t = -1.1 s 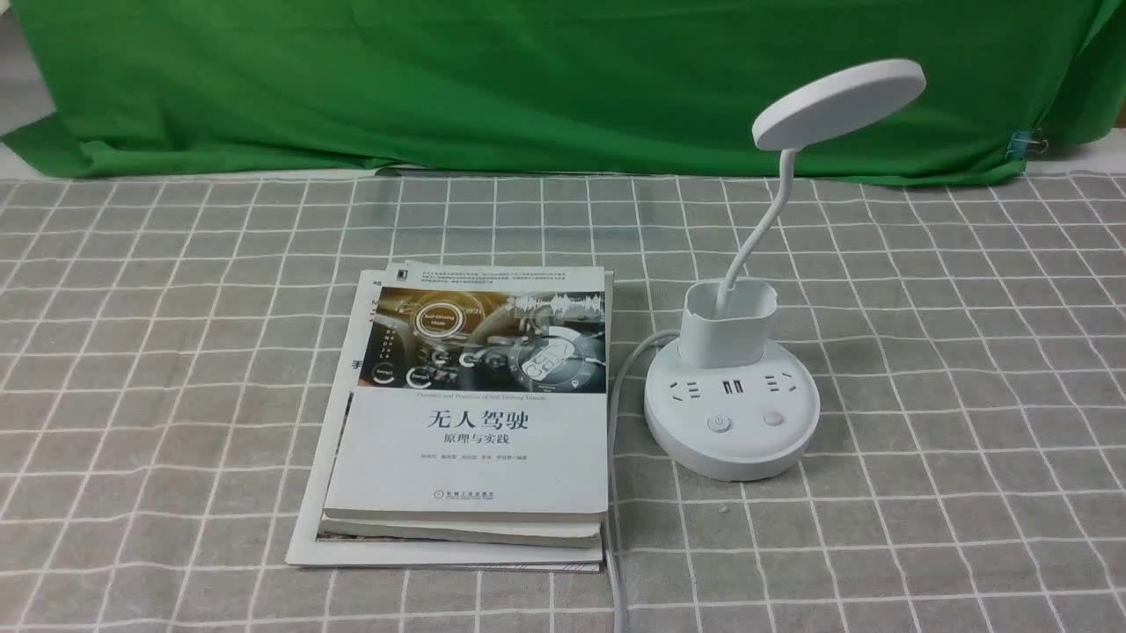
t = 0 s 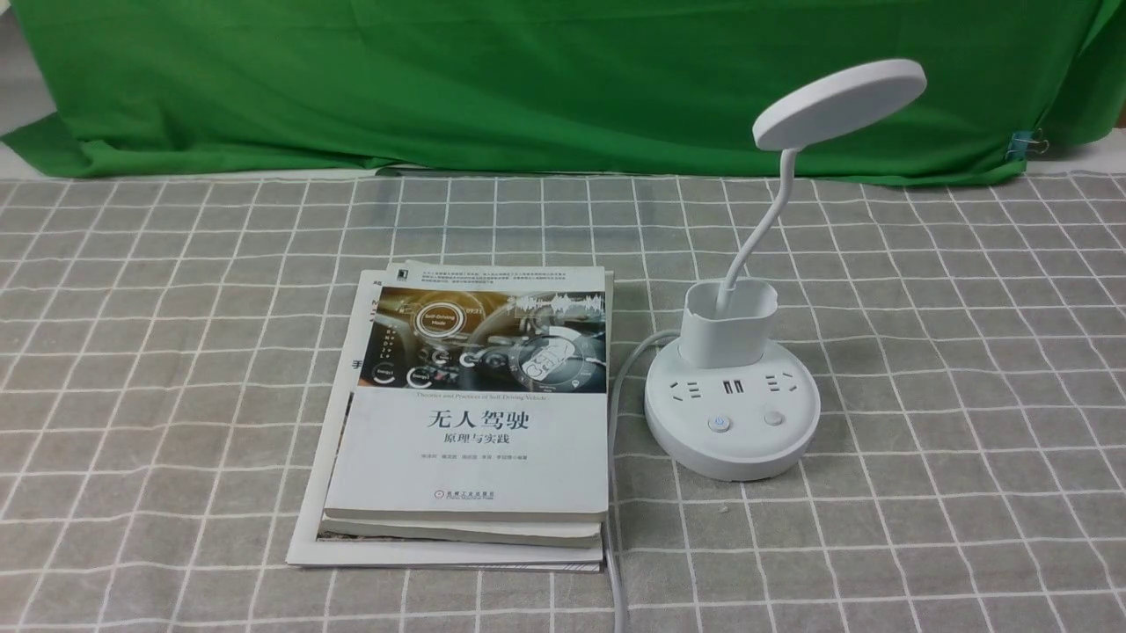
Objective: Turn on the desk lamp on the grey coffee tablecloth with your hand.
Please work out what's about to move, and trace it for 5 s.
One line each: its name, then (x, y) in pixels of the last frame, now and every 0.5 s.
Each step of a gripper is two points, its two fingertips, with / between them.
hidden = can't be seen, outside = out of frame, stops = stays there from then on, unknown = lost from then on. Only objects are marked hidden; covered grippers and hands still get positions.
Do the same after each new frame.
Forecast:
black robot gripper: outside outside outside (778, 403)/(769, 382) (782, 399)/(774, 378) (787, 396)/(778, 375) (858, 451)/(848, 427) (1011, 525)/(1004, 493) (1101, 542)/(1098, 505) outside outside

